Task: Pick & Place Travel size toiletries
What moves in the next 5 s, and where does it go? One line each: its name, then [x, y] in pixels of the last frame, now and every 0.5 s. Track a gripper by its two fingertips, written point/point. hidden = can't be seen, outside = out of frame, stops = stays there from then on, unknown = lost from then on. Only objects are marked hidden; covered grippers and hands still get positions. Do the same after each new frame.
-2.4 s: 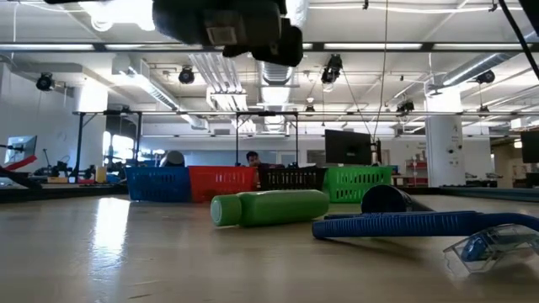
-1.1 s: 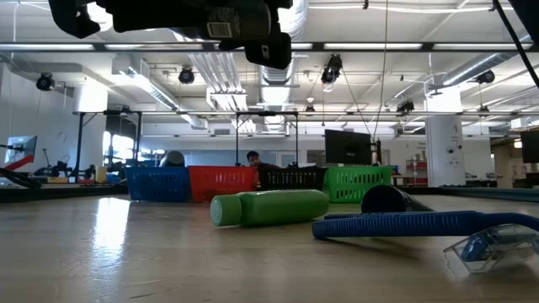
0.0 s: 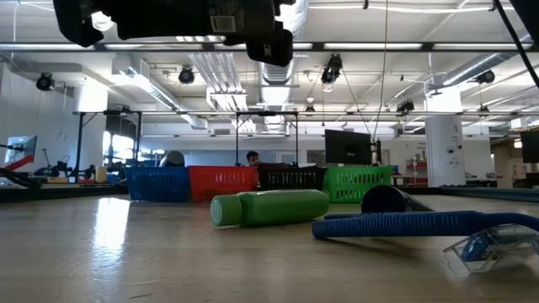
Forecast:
grey toiletry container: [171, 165] [171, 165] [171, 165] [171, 165] [174, 165] [182, 167] [175, 168] [181, 165] [186, 162] stops
robot's left gripper: [223, 13]/[208, 24] [180, 69]/[186, 73] [156, 123]/[175, 116] [154, 146]/[174, 138] [173, 139]/[192, 132] [161, 157]/[181, 151] [172, 142]/[193, 134] [171, 152]/[194, 146] [168, 145]/[192, 141] [181, 130]/[199, 124] [151, 107]/[144, 82]
robot's right gripper: outside/[230, 37] outside/[285, 25] [315, 42]/[338, 55] [322, 54]/[345, 65] [320, 53]/[345, 65] [321, 54]/[343, 64] [320, 53]/[344, 65] [321, 55]/[345, 65] [325, 57]/[346, 66] [338, 59]/[358, 73] [473, 111]/[421, 125]

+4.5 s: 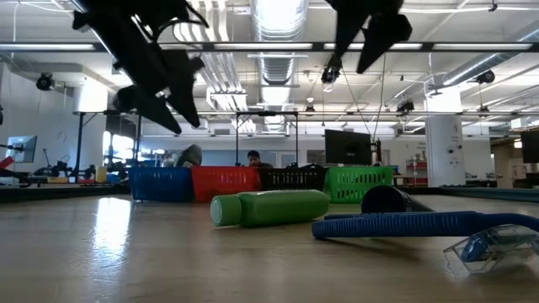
black toiletry tube: [394, 205] [394, 205] [394, 205] [406, 206] [406, 205] [360, 96] [342, 136] [349, 171] [354, 191] stops
robot's left gripper: [181, 130]/[199, 124] [151, 107]/[144, 82] [148, 106]/[144, 79] [154, 106]/[154, 82] [154, 106]/[155, 82] [160, 103]/[163, 80] [166, 98]/[170, 75] [167, 98]/[172, 76] [165, 99]/[169, 75] [158, 114]/[157, 88] [201, 116]/[210, 92]
robot's right gripper: [338, 59]/[358, 73] [473, 111]/[421, 125] [485, 167]/[393, 161] [454, 222]/[373, 214] [420, 230]/[384, 225] [328, 97]/[331, 104] [325, 136]/[334, 141] [332, 151]/[348, 157] [354, 130]/[362, 142] [428, 108]/[432, 126] outside

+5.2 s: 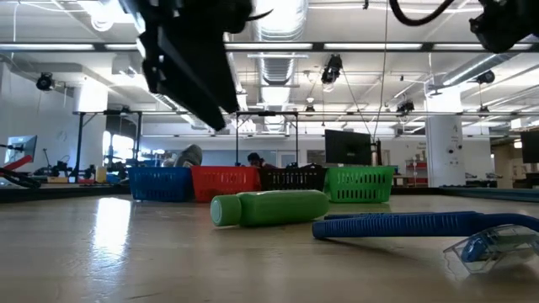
small green bottle: [270, 208] [270, 208] [270, 208] [269, 208] [256, 150] [242, 112] [229, 155] [223, 185] stops
robot's left gripper: [220, 128]/[235, 110] [263, 158]/[276, 149] [254, 182]/[281, 176] [250, 215]/[283, 217] [255, 218]/[270, 222] [230, 112]/[245, 108] [220, 157]/[237, 152] [235, 131]/[259, 119] [211, 84]/[230, 55] [153, 85]/[156, 61] [128, 104]/[109, 91]
robot's right gripper: outside [480, 101]/[499, 117] [472, 138]/[486, 140] [478, 147]/[488, 146] [464, 123]/[478, 130] [424, 93]/[446, 106] [422, 111]/[446, 121] [430, 124]/[445, 139] [414, 127]/[427, 162] [396, 167]/[416, 186] [368, 196]/[406, 203]

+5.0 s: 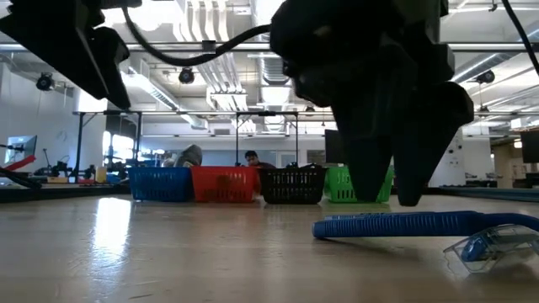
blue disposable razor: [430, 226] [440, 226] [359, 145] [304, 118] [292, 163] [292, 176] stops
blue disposable razor: [440, 233] [406, 252] [407, 254] [408, 255] [408, 255] [408, 255] [408, 255] [408, 255] [430, 247] [394, 193] [302, 138]
robot's left gripper: [128, 104]/[109, 91] [113, 96]/[96, 72] [111, 81]/[96, 53] [123, 74]/[118, 48] [125, 75]/[123, 51] [125, 76]/[123, 51] [125, 75]/[121, 51] [123, 75]/[118, 50] stops
robot's right gripper: [368, 196]/[406, 203] [394, 238]/[419, 234] [396, 192]/[398, 193] [283, 112]/[284, 112] [283, 163]/[289, 165] [283, 129]/[302, 135] [334, 119]/[375, 136] [329, 226]/[388, 242] [423, 285]/[442, 282] [395, 223]/[395, 223] [285, 128]/[285, 128]

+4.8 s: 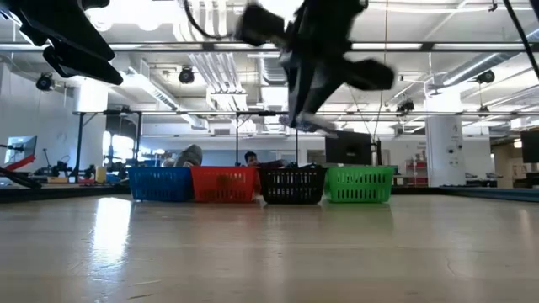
blue disposable razor: [307, 124] [295, 160] [294, 174] [293, 182] stops
robot's left gripper: [121, 76]/[114, 50] [121, 76]/[114, 50] [127, 69]/[123, 42] [132, 49]/[123, 16] [120, 40]/[107, 9] [123, 79]/[118, 51] [125, 78]/[120, 51] [125, 87]/[120, 60] [130, 110]/[126, 85] [140, 85]/[133, 56] [140, 86]/[133, 57]
robot's right gripper: [297, 124]/[297, 124] [287, 156]/[287, 156] [284, 158]/[301, 162] [254, 102]/[275, 115] [287, 67]/[301, 82] [329, 42]/[334, 59] [371, 44]/[370, 56] [397, 97]/[396, 102] [411, 120]/[411, 126] [419, 75]/[417, 88] [419, 68]/[416, 84]

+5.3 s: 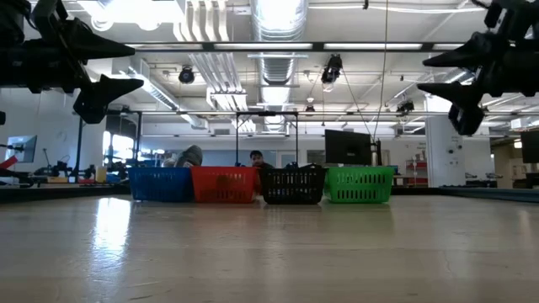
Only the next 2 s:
robot's right gripper: [421, 68]/[417, 87] [424, 65]/[415, 72] [422, 68]/[414, 80] stops

